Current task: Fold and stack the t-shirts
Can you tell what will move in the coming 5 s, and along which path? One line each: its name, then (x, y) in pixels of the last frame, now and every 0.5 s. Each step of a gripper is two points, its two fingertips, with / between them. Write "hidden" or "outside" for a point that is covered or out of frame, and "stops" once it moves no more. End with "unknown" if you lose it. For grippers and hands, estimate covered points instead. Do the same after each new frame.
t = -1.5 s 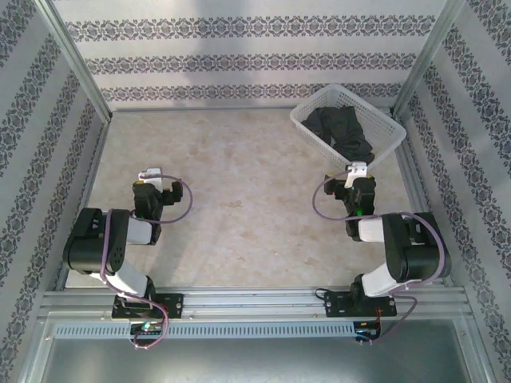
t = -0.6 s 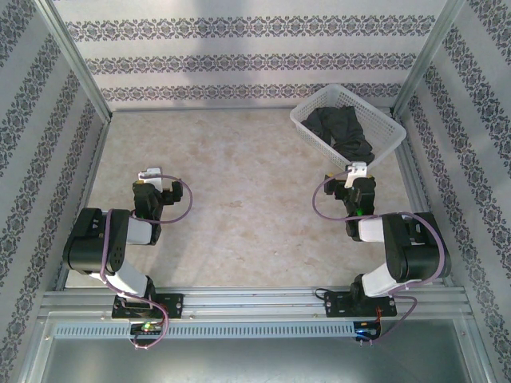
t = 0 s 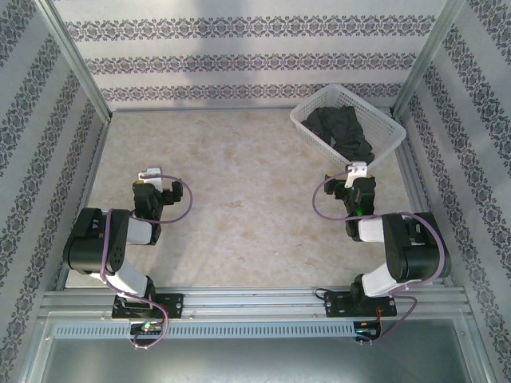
dark grey t-shirt: (339, 132) (339, 132) (339, 132) (339, 132) (343, 131) (305, 149) (267, 168) (251, 178) (251, 183) (251, 188) (251, 189)
white plastic laundry basket: (348, 128) (348, 128) (348, 128) (348, 128) (348, 128) (348, 128) (348, 128) (348, 128) (349, 128) (349, 128) (359, 127)
robot's left gripper: (147, 180)/(174, 179) (123, 141)/(150, 127) (187, 143)/(209, 131) (223, 151)/(240, 143) (217, 144)/(233, 137) (201, 151)/(219, 143) (163, 152)/(184, 142) (150, 177)/(172, 166) (197, 189)/(210, 180) (221, 184)/(231, 173) (219, 182)/(229, 172)
robot's right gripper: (332, 174)/(359, 175) (364, 108)/(392, 120) (352, 120)/(373, 130) (347, 144)/(361, 149) (365, 111)/(366, 111) (376, 13)/(377, 13) (253, 36)/(255, 36) (216, 158)/(233, 155) (315, 182)/(328, 190) (301, 145)/(308, 152) (312, 138)/(320, 147)

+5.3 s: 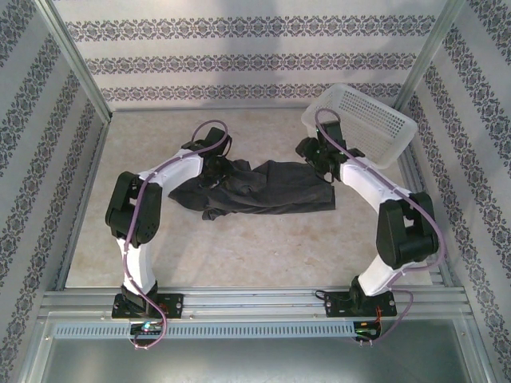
dark grey t-shirt: (251, 189) (249, 188) (244, 188) (240, 189) (228, 195) (222, 200) (229, 196) (221, 158) (214, 125) (219, 141) (210, 128)
robot's left gripper: (224, 179)/(224, 179) (196, 163)/(196, 162) (183, 147)/(183, 147) (176, 183)/(176, 183) (169, 221)/(169, 221) (167, 240)/(167, 239) (164, 228)/(164, 228) (147, 127)/(147, 127) (115, 87)/(115, 87) (111, 95)/(111, 94) (138, 93)/(138, 92)
robot's right gripper: (303, 149)/(314, 159) (309, 185)/(322, 193) (306, 172)/(316, 180) (276, 164)/(291, 172) (268, 157)/(284, 165) (247, 162)/(263, 169) (263, 167)/(264, 167) (292, 80)/(293, 80) (322, 42)/(322, 42) (334, 53)/(335, 53) (298, 56)/(298, 56)

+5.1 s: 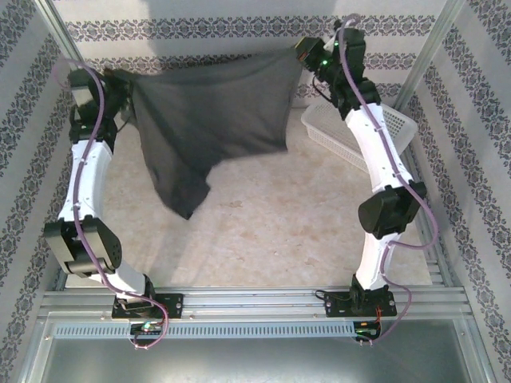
dark grey t-shirt: (208, 122) (216, 122) (216, 147) (216, 152) (216, 152) (216, 152) (216, 152) (217, 156) (221, 163) stops
robot's left gripper: (129, 74)/(129, 74) (126, 172)/(126, 159) (146, 209)/(149, 195) (164, 185)/(168, 176) (183, 178)/(192, 170) (180, 181)/(186, 177) (185, 181)/(186, 181) (219, 214)/(220, 214) (254, 233)/(265, 222) (170, 223)/(172, 212) (167, 204)/(170, 192)
robot's right gripper: (302, 44)/(302, 44) (318, 119)/(329, 129) (310, 173)/(321, 183) (296, 171)/(307, 180) (292, 173)/(302, 181) (292, 170)/(302, 179) (311, 167)/(320, 175) (315, 166)/(323, 175) (314, 175)/(323, 183) (275, 194)/(286, 200) (241, 227)/(254, 230)

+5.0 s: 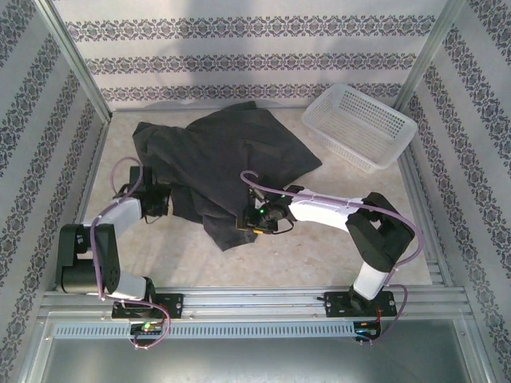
robot's left gripper: (167, 205)/(170, 193) (167, 194)/(172, 185) (170, 200)/(173, 193) (162, 173)/(162, 173) (146, 179)/(147, 177) (154, 218)/(160, 207) (177, 215)/(182, 205) (179, 200)/(179, 200) (167, 180)/(170, 177) (183, 208)/(189, 199) (194, 219)/(200, 206)
robot's right gripper: (241, 227)/(254, 230) (247, 232)/(254, 233) (253, 229)/(254, 229) (259, 208)/(259, 208) (269, 190)/(270, 190) (287, 209)/(290, 211) (274, 221)/(287, 224) (276, 228)/(276, 228) (281, 209)/(284, 210) (240, 243)/(251, 237) (262, 220)/(262, 219)

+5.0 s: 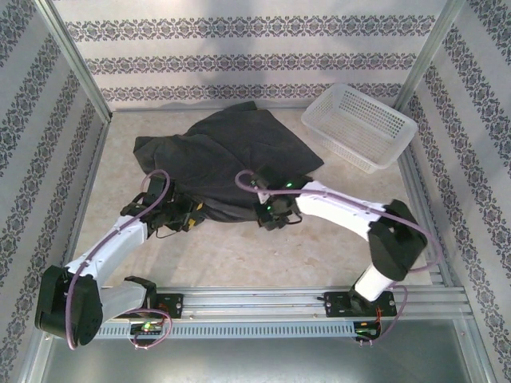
dark grey t-shirt: (228, 167) (228, 167) (228, 167) (228, 166) (226, 168) (217, 174) (216, 176) (216, 177) (218, 178) (227, 180) (229, 182)
robot's left gripper: (194, 219)/(200, 206) (205, 210)/(209, 196) (216, 208)/(217, 196) (222, 204)/(223, 201) (197, 207)/(197, 206) (152, 231)/(152, 231) (144, 222)/(144, 222) (146, 219)/(146, 219) (145, 219)/(145, 219) (144, 220)/(144, 220) (148, 225)/(148, 224)
robot's right gripper: (262, 219)/(263, 219) (269, 216)/(269, 216) (270, 219)/(270, 219) (270, 219)/(270, 219) (270, 213)/(281, 213) (308, 193)/(319, 201) (305, 186)/(314, 194) (304, 183)/(312, 191) (316, 190)/(317, 190) (330, 202)/(332, 204) (315, 202)/(324, 212)

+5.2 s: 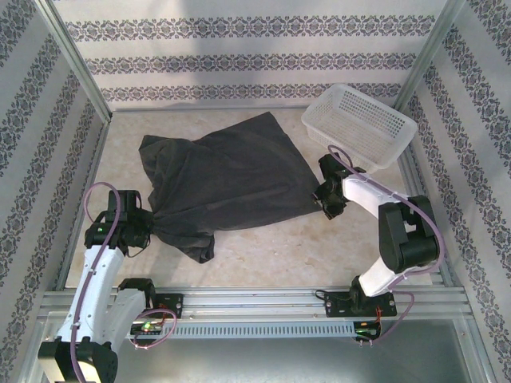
dark grey t-shirt: (228, 182) (228, 182) (220, 169) (221, 158) (220, 180) (205, 137) (186, 117) (197, 177) (197, 177) (205, 177) (219, 177)
robot's left gripper: (149, 225)/(149, 224) (149, 222)/(149, 221) (144, 189)/(144, 188) (98, 145)/(98, 145) (111, 124)/(112, 123) (96, 65)/(96, 65) (95, 158)/(97, 145) (129, 225)/(133, 210) (140, 209)/(143, 198) (151, 204)/(155, 194) (167, 190)/(171, 180)
robot's right gripper: (318, 203)/(326, 213) (322, 208)/(322, 209) (320, 145)/(320, 145) (355, 111)/(356, 111) (333, 99)/(333, 99) (317, 55)/(318, 55) (326, 115)/(328, 120) (311, 177)/(321, 186) (275, 172)/(282, 176) (295, 181)/(302, 185) (311, 201)/(317, 205)

